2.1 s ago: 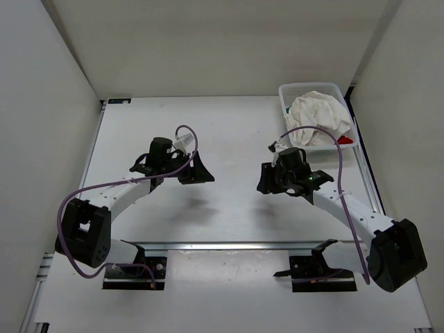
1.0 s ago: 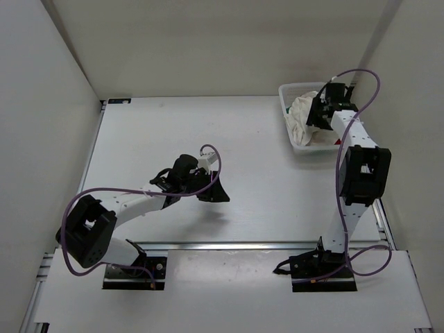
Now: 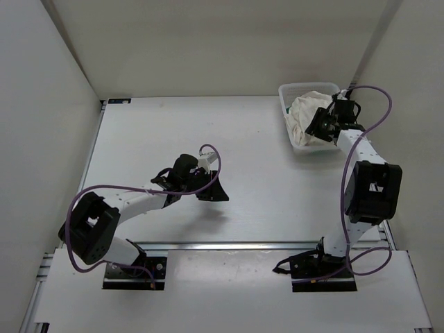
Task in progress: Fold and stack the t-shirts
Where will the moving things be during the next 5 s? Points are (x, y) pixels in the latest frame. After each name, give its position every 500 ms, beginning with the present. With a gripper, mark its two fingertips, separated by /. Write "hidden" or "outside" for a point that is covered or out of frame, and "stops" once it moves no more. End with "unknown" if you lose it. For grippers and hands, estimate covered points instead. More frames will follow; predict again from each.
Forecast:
white t-shirt: (318, 118) (316, 115) (308, 101) (246, 146) (228, 200) (224, 194) (219, 174) (215, 159) stops
robot's left gripper: (223, 198)/(229, 199) (223, 198)/(229, 199) (214, 190)/(221, 189) (185, 175)/(193, 169) (179, 184)/(189, 178) (200, 203)/(200, 203) (193, 133)/(195, 133) (182, 160)/(194, 156) (163, 192)/(173, 185) (171, 180)/(175, 176) (169, 174)/(169, 174)
robot's right gripper: (308, 130)/(315, 132) (304, 128)/(304, 128) (278, 47)/(278, 47) (298, 13)/(298, 13) (260, 120)/(260, 120) (272, 114)/(272, 114) (274, 133)/(274, 133) (281, 173)/(281, 173) (283, 173)/(283, 173) (276, 179)/(276, 179) (277, 179)/(277, 179)

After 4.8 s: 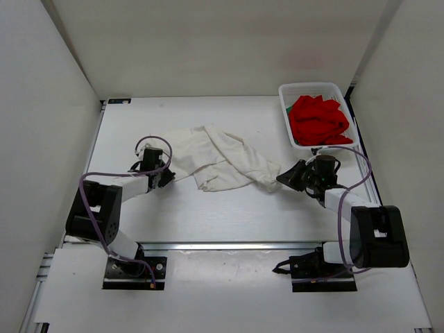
white t-shirt: (214, 159) (211, 160) (214, 171) (216, 172) (217, 172) (217, 172) (217, 172) (225, 141) (224, 139) (217, 154) (205, 83)
robot's left gripper: (173, 177)/(173, 177) (144, 139)/(144, 139) (152, 132)/(152, 132) (157, 131)/(157, 131) (166, 140)/(166, 140) (169, 145)/(169, 145) (171, 144)/(171, 144) (182, 84)/(182, 84) (92, 48)/(92, 48) (141, 88)/(141, 88) (115, 48)/(115, 48)
robot's right gripper: (277, 177)/(277, 177) (263, 164)/(263, 164) (272, 185)/(272, 185) (276, 176)/(283, 180) (276, 193)/(283, 195) (276, 196)/(281, 197) (276, 199)/(276, 199) (297, 119)/(297, 119) (311, 56)/(311, 56) (297, 65)/(297, 65) (320, 25)/(320, 25)

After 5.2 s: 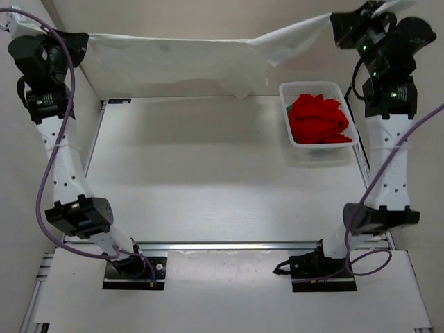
white t-shirt: (201, 59) (208, 139) (209, 153) (208, 146) (207, 141) (206, 139) (206, 139) (206, 140) (208, 144) (212, 157) (210, 163)
robot's left gripper: (83, 34)/(83, 34) (124, 159)/(124, 159) (130, 178)/(130, 178) (122, 163)/(122, 163) (123, 157)/(123, 157) (123, 171)/(126, 165) (129, 188)/(133, 180) (133, 178)/(133, 178) (130, 180)/(130, 180) (128, 198)/(128, 198) (130, 171)/(140, 162)
robot's right gripper: (333, 14)/(333, 14) (289, 191)/(289, 191) (286, 205)/(286, 205) (276, 149)/(276, 149) (268, 116)/(268, 116) (268, 125)/(270, 126) (281, 170)/(287, 173) (281, 162)/(283, 163) (290, 176)/(290, 176) (292, 206)/(292, 206) (281, 193)/(282, 194)

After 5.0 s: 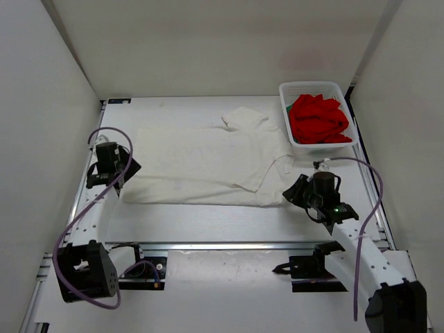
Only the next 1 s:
robot's left gripper: (126, 174)/(137, 164) (183, 187)/(190, 184) (186, 190)/(192, 187)
robot's right gripper: (284, 194)/(287, 195) (258, 189)/(262, 190) (251, 189)/(254, 189)

